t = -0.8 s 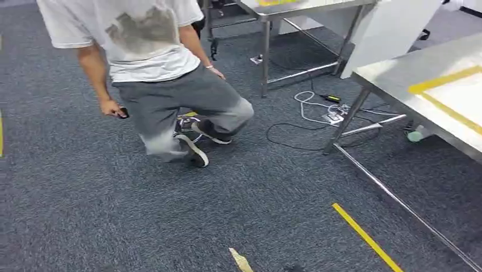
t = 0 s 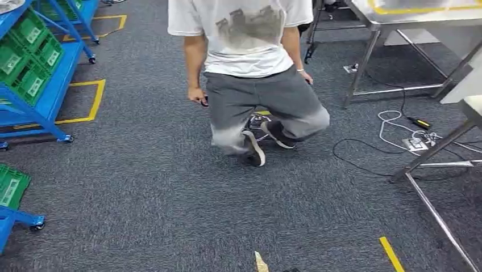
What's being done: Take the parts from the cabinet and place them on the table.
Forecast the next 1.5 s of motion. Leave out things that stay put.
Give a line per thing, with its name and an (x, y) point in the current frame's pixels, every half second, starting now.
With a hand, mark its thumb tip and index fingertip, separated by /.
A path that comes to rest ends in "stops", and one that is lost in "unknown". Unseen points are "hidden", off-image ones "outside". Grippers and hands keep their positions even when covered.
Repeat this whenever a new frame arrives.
left hand: (206, 104)/(201, 104) (261, 104)/(256, 105) (299, 104)/(294, 106) (351, 120)/(355, 122)
right hand: (309, 83)/(313, 85) (369, 96)/(372, 100) (418, 110)/(420, 113) outside

